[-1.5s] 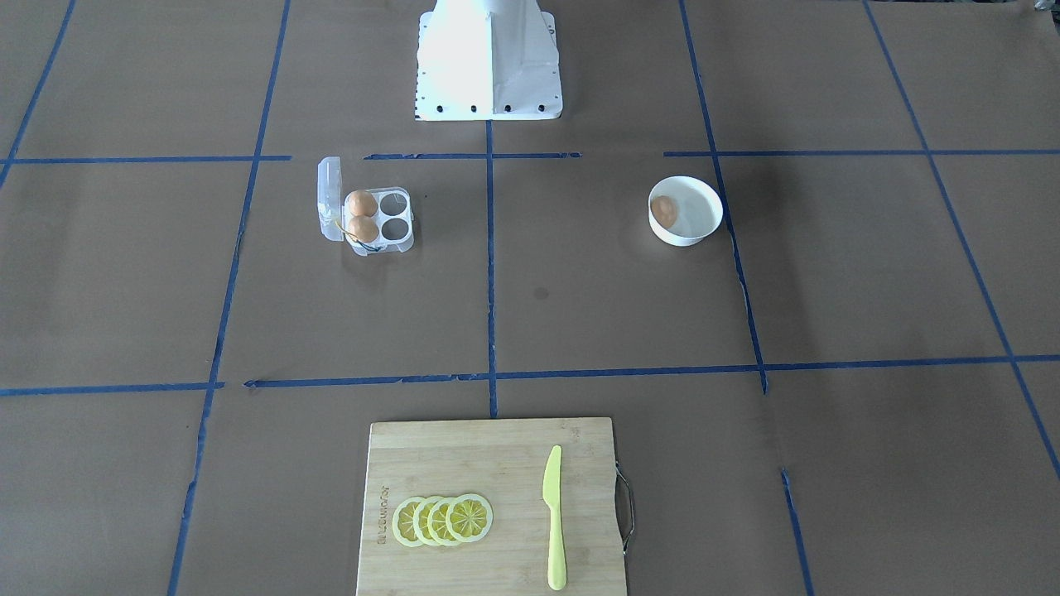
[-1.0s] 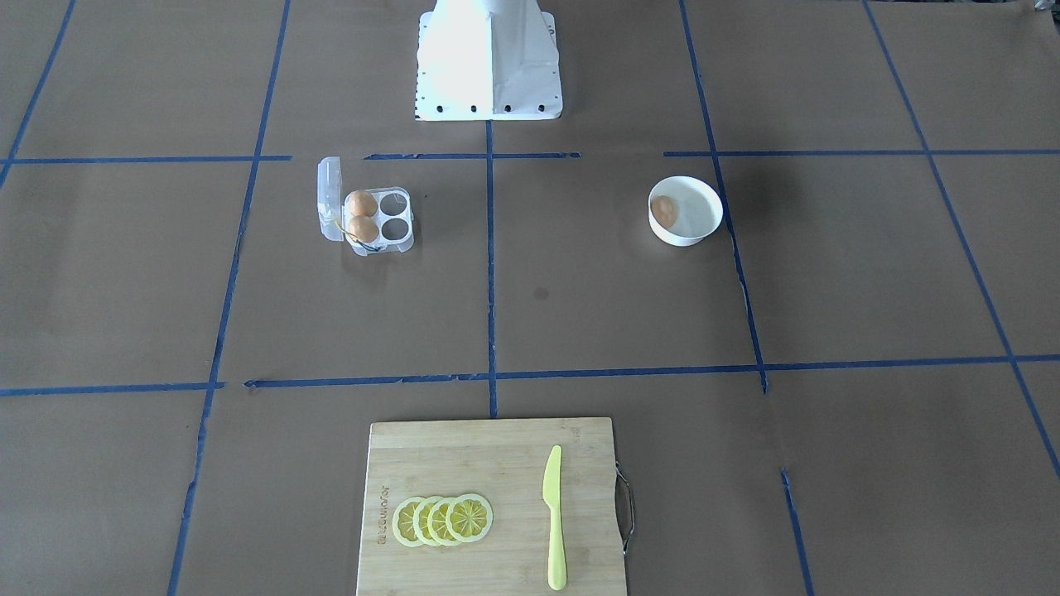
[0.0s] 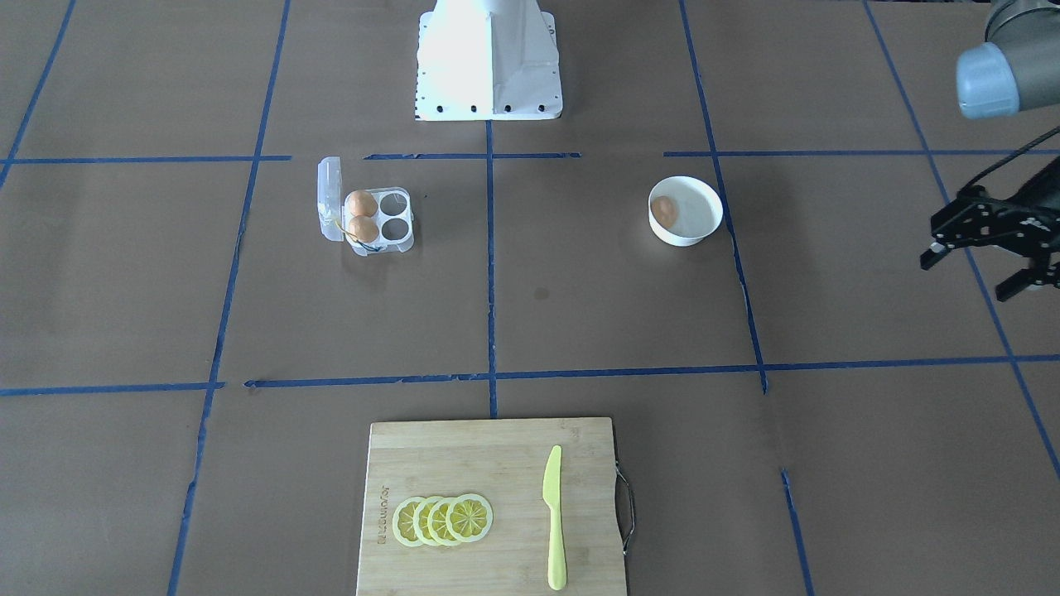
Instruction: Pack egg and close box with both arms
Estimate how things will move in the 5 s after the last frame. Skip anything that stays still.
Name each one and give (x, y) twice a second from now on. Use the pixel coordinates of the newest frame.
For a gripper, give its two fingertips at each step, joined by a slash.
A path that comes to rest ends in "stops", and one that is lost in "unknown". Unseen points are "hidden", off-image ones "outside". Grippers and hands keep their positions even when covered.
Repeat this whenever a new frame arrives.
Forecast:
robot's left gripper: (996, 295)/(925, 265) (837, 227)/(777, 215) (756, 184)/(704, 190) (723, 179)/(678, 189) (708, 198)/(669, 207) (702, 199)/(663, 208) (695, 199)/(656, 207) (694, 203)/(657, 212) (695, 208)/(658, 217) stops

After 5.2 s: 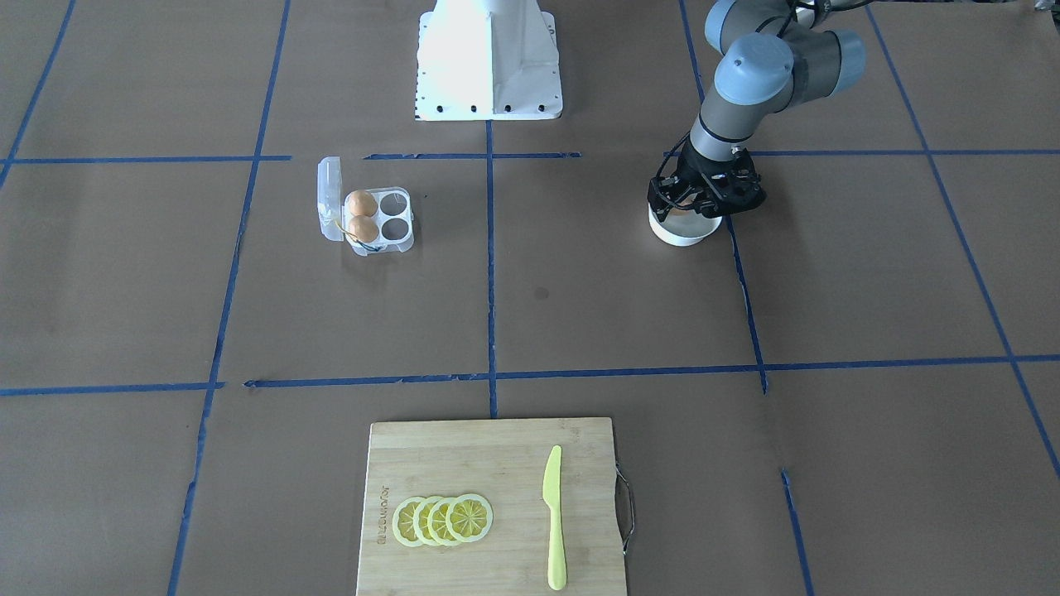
brown egg: (679, 210) (678, 209) (678, 208) (677, 206) (676, 204) (649, 200) (607, 195) (557, 191) (470, 198) (423, 205) (410, 214)
robot's left gripper: (695, 212)/(661, 219) (696, 211)/(661, 218) (695, 209)/(661, 216) (692, 206)/(658, 213) (689, 204)/(658, 211) (701, 198)/(670, 205) (699, 186)/(664, 193) (569, 204)/(533, 199) (464, 206)/(430, 194) (412, 217)/(379, 201) (395, 219)/(361, 204)

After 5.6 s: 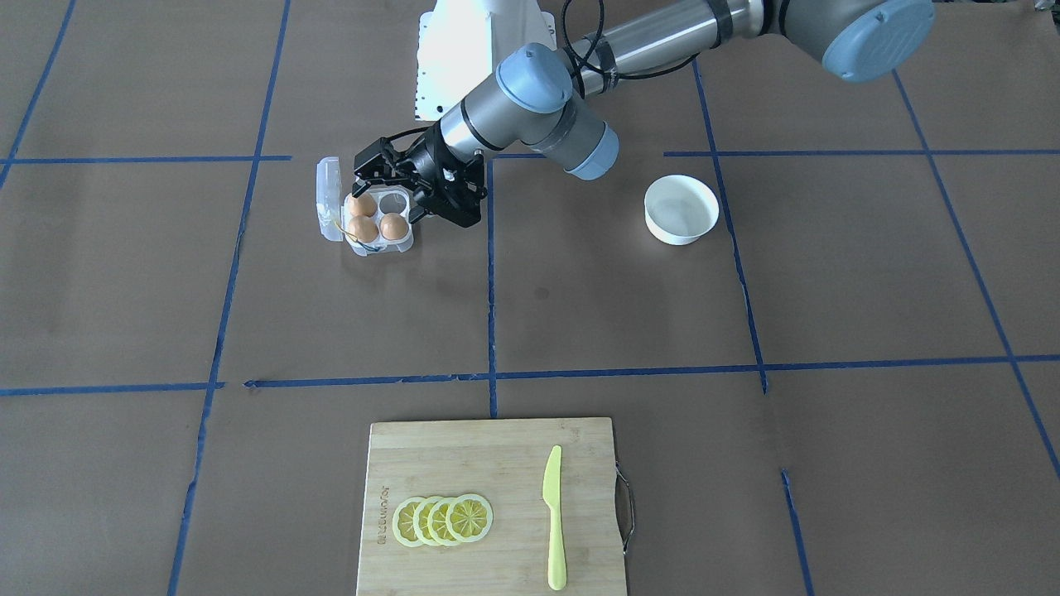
robot's left gripper: (408, 219)/(357, 194) (462, 222)/(407, 200) (572, 227)/(509, 211) (756, 243)/(678, 227) (929, 261)/(836, 242) (962, 266)/(867, 248) (968, 270)/(874, 252) (1002, 278)/(913, 258) outside/(1051, 266) outside outside
robot's right gripper: outside outside outside (155, 201)/(118, 206) (244, 193)/(244, 193) (329, 191)/(329, 191) (428, 176)/(428, 176) (485, 166)/(459, 175) (406, 201)/(341, 210) (164, 247)/(78, 263) outside

